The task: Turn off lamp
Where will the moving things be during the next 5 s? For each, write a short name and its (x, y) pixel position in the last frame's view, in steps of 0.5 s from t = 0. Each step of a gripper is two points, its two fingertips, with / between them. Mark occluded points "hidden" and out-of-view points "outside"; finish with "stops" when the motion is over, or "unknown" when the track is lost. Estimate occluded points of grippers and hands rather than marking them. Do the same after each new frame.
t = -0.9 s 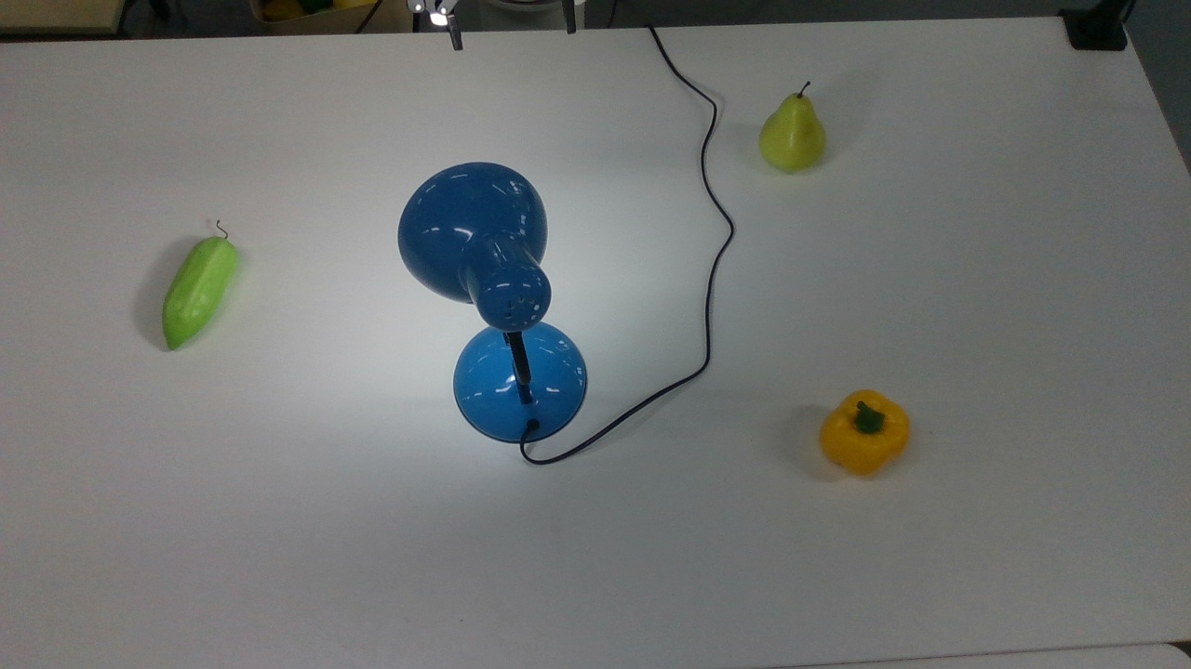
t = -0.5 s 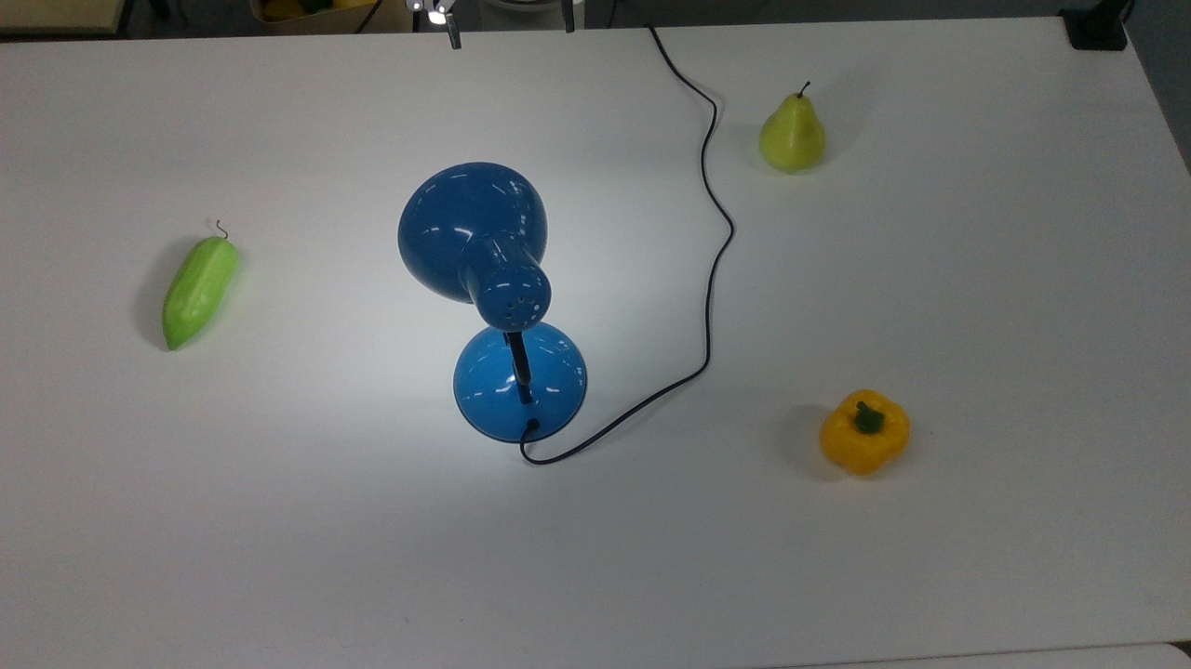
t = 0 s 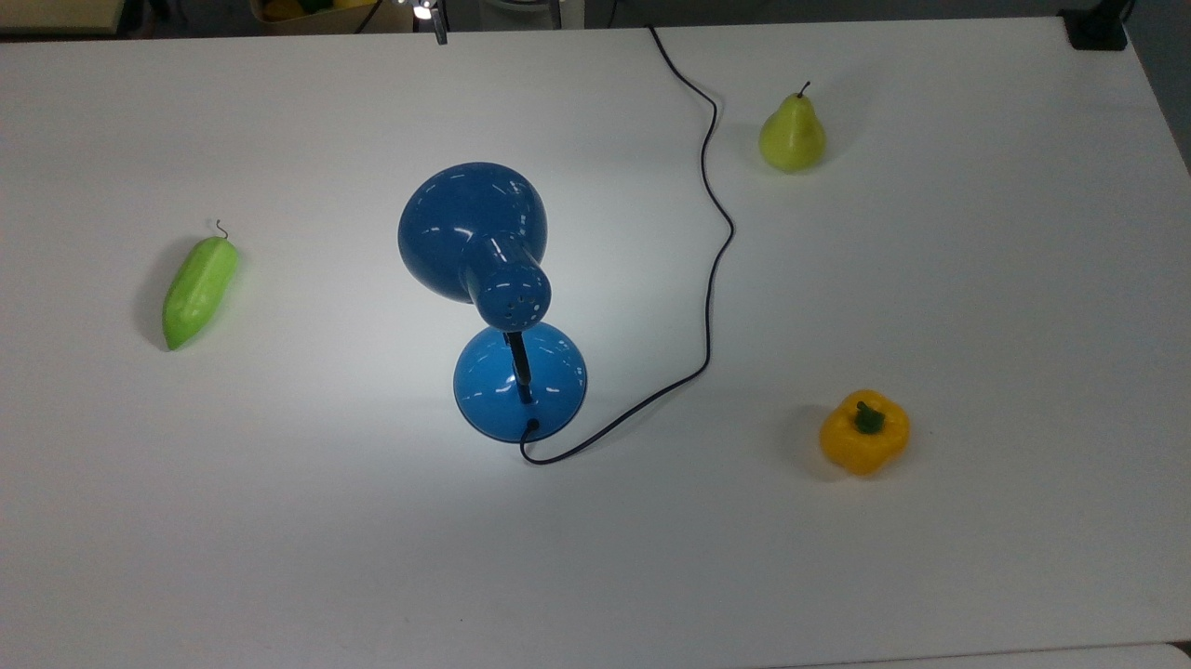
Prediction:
black robot gripper: (443, 43)/(556, 28) (446, 46)/(535, 37) (479, 47)/(522, 42) (503, 49)/(511, 48) (505, 60)/(513, 59) (502, 116)/(511, 116) (495, 188)/(505, 187) (489, 255)/(499, 253) (491, 301)/(501, 299) (495, 326)/(503, 324) (497, 336)/(504, 334)

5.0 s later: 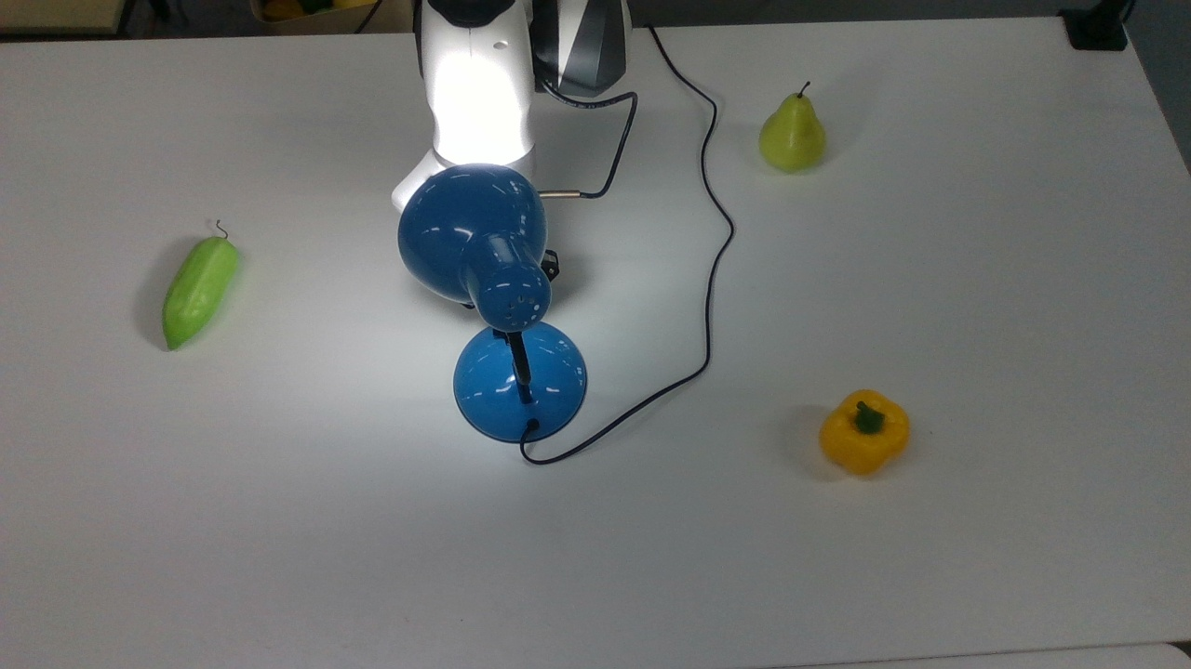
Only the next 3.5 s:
black robot gripper: (497, 336)/(504, 334) (499, 338)/(506, 336) (499, 338)/(506, 336) (500, 337)/(508, 335) (505, 290)/(516, 288) (499, 159)/(539, 158) (481, 48)/(579, 39) outside

